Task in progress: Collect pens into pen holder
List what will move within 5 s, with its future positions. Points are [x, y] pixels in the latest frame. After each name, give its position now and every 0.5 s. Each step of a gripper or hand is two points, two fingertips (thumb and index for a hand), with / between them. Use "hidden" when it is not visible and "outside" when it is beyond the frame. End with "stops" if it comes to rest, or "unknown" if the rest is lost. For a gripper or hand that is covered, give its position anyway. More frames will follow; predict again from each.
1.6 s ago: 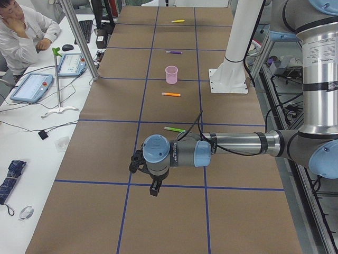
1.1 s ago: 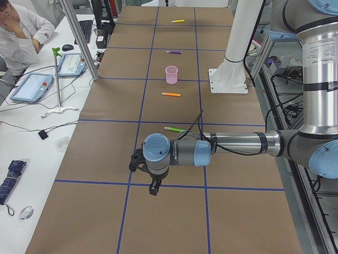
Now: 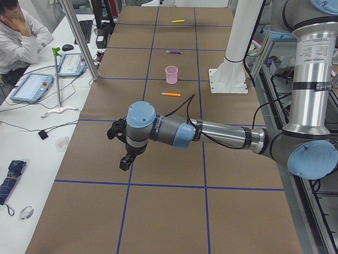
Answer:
yellow pen: [178, 21] [178, 21] [178, 21] [178, 21] [178, 21] [178, 21] [178, 21] [178, 21] [177, 21] [172, 21] [163, 21]
hand on the left: [7, 22]/[2, 17] [8, 24]/[2, 20] [9, 25]/[3, 22] stops
robot's left gripper: [127, 168]/[140, 153] [127, 164]/[140, 148] [127, 163]/[140, 148] [127, 163]/[140, 148] [127, 163]/[140, 148] [127, 163]/[140, 148] [127, 163]/[140, 148] [127, 163]/[140, 148] [127, 162]/[140, 147] [127, 162]/[140, 147] [124, 159]/[138, 144]
robot's right gripper: [161, 5]/[158, 0] [169, 10]/[167, 5] [175, 17]/[173, 12] [178, 21]/[175, 16] [179, 22]/[177, 19] [178, 23]/[177, 20] [178, 24]/[177, 21] [178, 24]/[177, 22] [177, 24]/[176, 22] [174, 24]/[174, 23] [165, 22]/[164, 21]

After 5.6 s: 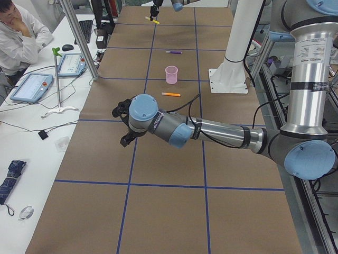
yellow pen: [153, 20] [154, 31] [156, 42] [158, 52] [163, 60] [167, 68] [171, 74] stops
robot's left gripper: [127, 144]/[142, 131] [129, 122]/[144, 112] [135, 116]/[149, 106] [141, 118]/[153, 107] [143, 118]/[155, 107] [143, 118]/[155, 107] [145, 119]/[156, 107] [150, 125]/[158, 114] [158, 133]/[164, 121] [165, 133]/[169, 123] [167, 134]/[170, 127]
robot's right gripper: [151, 22]/[151, 21] [148, 32]/[147, 31] [152, 44]/[152, 43] [156, 52]/[155, 51] [165, 60]/[164, 59] [171, 63]/[169, 60] [172, 62]/[168, 57] [160, 58]/[157, 54] [149, 42]/[148, 38] [148, 28]/[147, 24] [149, 26]/[148, 22]

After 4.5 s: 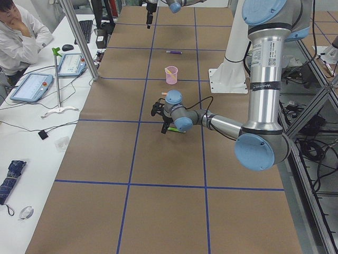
green pen: [175, 130] [175, 130] [174, 125] [174, 120] [173, 115] [171, 82] [172, 61] [172, 60] [172, 66] [171, 73] [171, 75]
robot's left gripper: [165, 133]/[169, 123] [167, 134]/[170, 127] [168, 132]/[169, 129] [169, 131]/[170, 129] [166, 112]/[167, 110] [162, 76]/[163, 74] [167, 56]/[168, 54] [164, 52]/[166, 51] [163, 56]/[165, 54] [161, 59]/[167, 55] [161, 57]/[169, 49]

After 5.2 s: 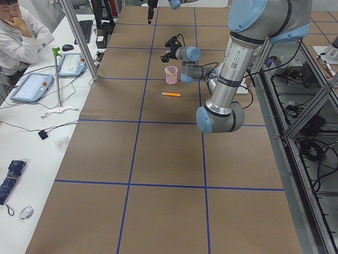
hand on the left: [6, 21]/[13, 18] [10, 20]/[15, 13] [14, 19]/[17, 9] [12, 17]/[13, 8] [13, 19]/[16, 12] [15, 20]/[18, 15] [15, 21]/[19, 18] [11, 22]/[16, 18] [7, 22]/[12, 19] [5, 23]/[10, 20] [6, 25]/[10, 21]
robot's left gripper: [161, 57]/[170, 49] [159, 63]/[167, 56] [155, 71]/[162, 62] [155, 69]/[162, 61] [155, 68]/[162, 59] [155, 68]/[162, 59] [155, 68]/[162, 59] [155, 68]/[162, 59] [156, 68]/[162, 59] [160, 71]/[167, 63] [160, 76]/[167, 68]
robot's right gripper: [149, 25]/[148, 21] [152, 29]/[153, 26] [162, 43]/[163, 38] [169, 51]/[170, 45] [171, 55]/[172, 49] [172, 55]/[173, 51] [172, 55]/[173, 51] [173, 54]/[173, 53] [170, 53]/[170, 51] [157, 46]/[157, 45] [156, 47]/[156, 46]

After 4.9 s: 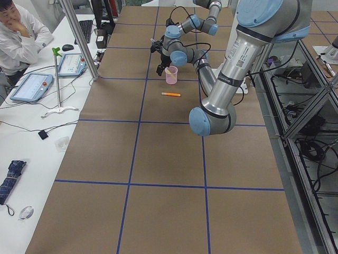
robot's left gripper: [160, 75]/[167, 67] [159, 78]/[167, 71] [159, 79]/[167, 72] [159, 79]/[167, 72] [159, 80]/[167, 72] [159, 84]/[166, 76] [162, 91]/[166, 82] [167, 95]/[169, 87] [169, 96]/[171, 91] [170, 97]/[172, 93] [171, 97]/[172, 94]
robot's right gripper: [156, 46]/[156, 45] [157, 53]/[157, 52] [160, 59]/[160, 58] [165, 62]/[165, 61] [166, 64]/[166, 58] [159, 60]/[159, 54] [149, 47]/[150, 42] [146, 34]/[147, 29] [147, 30]/[147, 25] stops

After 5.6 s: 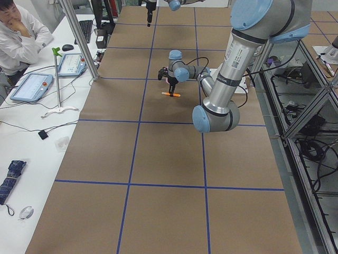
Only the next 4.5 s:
orange pen: [171, 94] [167, 79] [164, 69] [165, 66] [165, 63] [166, 62] [167, 60] [168, 65] [170, 71] [171, 75]
robot's left gripper: [172, 96]/[172, 95] [167, 79]/[167, 77] [162, 64]/[163, 62] [162, 64]/[163, 62] [164, 63]/[165, 61] [166, 62]/[167, 60] [166, 61]/[168, 60] [165, 63]/[168, 62] [162, 65]/[172, 58] [157, 71]/[167, 64]
robot's right gripper: [148, 27]/[148, 22] [148, 27]/[148, 22] [148, 27]/[148, 22] [148, 27]/[148, 22] [148, 27]/[148, 22] [148, 27]/[148, 22] [148, 27]/[148, 22] [148, 27]/[147, 21] [147, 26]/[147, 21] [147, 19]/[146, 14]

